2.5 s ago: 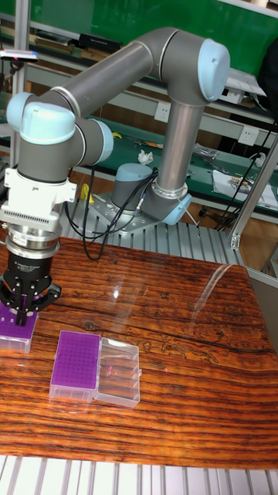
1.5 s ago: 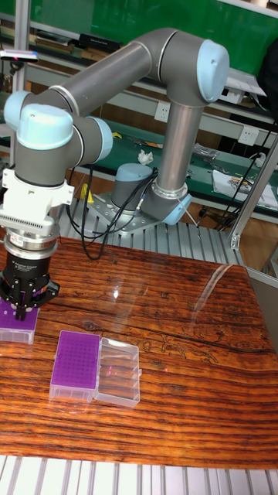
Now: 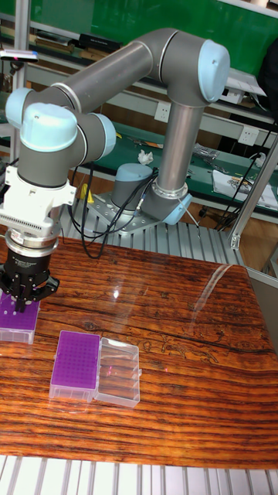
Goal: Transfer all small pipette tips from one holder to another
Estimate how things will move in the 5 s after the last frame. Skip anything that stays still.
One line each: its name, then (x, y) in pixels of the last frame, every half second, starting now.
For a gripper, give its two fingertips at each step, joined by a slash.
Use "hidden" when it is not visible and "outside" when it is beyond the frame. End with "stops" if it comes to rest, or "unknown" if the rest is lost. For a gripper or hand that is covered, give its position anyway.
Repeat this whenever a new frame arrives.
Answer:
small clear pipette tip: (20, 311) (20, 309) (20, 309) (14, 317) (9, 326) (7, 340) (5, 348) (5, 352) (5, 351) (5, 349) (4, 347)
black two-finger gripper: (17, 311)/(22, 312) (18, 309)/(23, 309) (17, 309)/(22, 310) (11, 316)/(16, 318) (6, 326)/(11, 327) (3, 340)/(9, 342) (2, 349)/(8, 350) (1, 354)/(7, 355) (1, 352)/(7, 353) (1, 350)/(7, 351) (1, 348)/(7, 349)

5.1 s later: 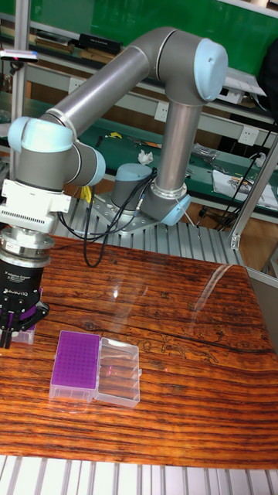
purple pipette tip holder: (16, 314) (17, 310) (18, 307) (19, 305) stops
small clear pipette tip: (4, 347) (4, 339) (3, 333) (2, 330) (1, 328) hidden hidden hidden (10, 321) (17, 322) (23, 323)
black two-finger gripper: (1, 348)/(7, 348) (1, 340)/(6, 341) (0, 334)/(5, 334) (0, 331)/(4, 332) (0, 328)/(2, 329) (0, 324)/(1, 326) (0, 321)/(0, 323) (3, 321)/(6, 323) (7, 321)/(12, 324) (13, 323)/(19, 324) (20, 324)/(26, 325)

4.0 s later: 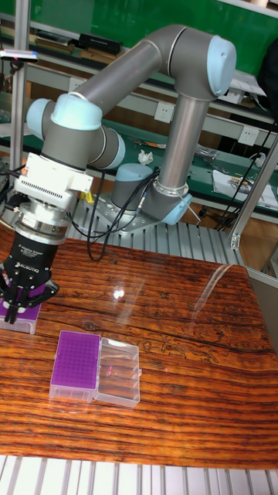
small clear pipette tip: (10, 321) (17, 322) (23, 323) (25, 323) (26, 323) (28, 322) (26, 315) (25, 314) (24, 313) (23, 313) (22, 312)
black two-finger gripper: (7, 321)/(12, 324) (13, 323)/(19, 324) (20, 324)/(26, 325) (22, 324)/(27, 325) (23, 324)/(29, 325) (24, 323)/(30, 324) (23, 316)/(29, 317) (22, 315)/(27, 316) (21, 314)/(26, 315) (20, 313)/(26, 314) (19, 312)/(25, 313)

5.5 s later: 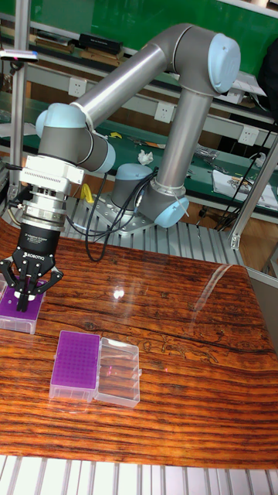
small clear pipette tip: (21, 310) (20, 310) (22, 310) (24, 310) (26, 311) (27, 312) hidden hidden (34, 360) stops
black two-finger gripper: (19, 311)/(24, 312) (18, 310)/(23, 312) (19, 310)/(24, 311) (21, 311)/(26, 312) (23, 312)/(28, 313) (25, 313)/(29, 315) (25, 317)/(29, 318) (26, 320)/(29, 320) (25, 321)/(29, 322) (20, 317)/(24, 318) (17, 307)/(20, 308)

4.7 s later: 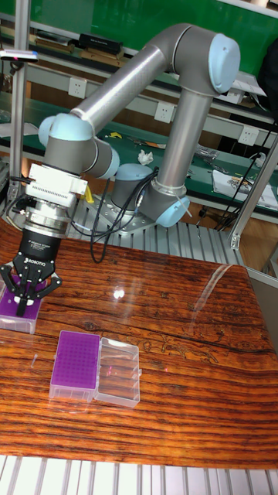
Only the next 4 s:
purple pipette tip holder: (19, 303) (20, 295) stops
black two-finger gripper: (18, 315)/(21, 316) (16, 302)/(19, 302) (28, 288)/(34, 290) (47, 282)/(55, 284) (63, 292)/(67, 293) (63, 299)/(66, 300) (62, 302)/(65, 302) (60, 303)/(64, 304) (60, 304)/(63, 304)

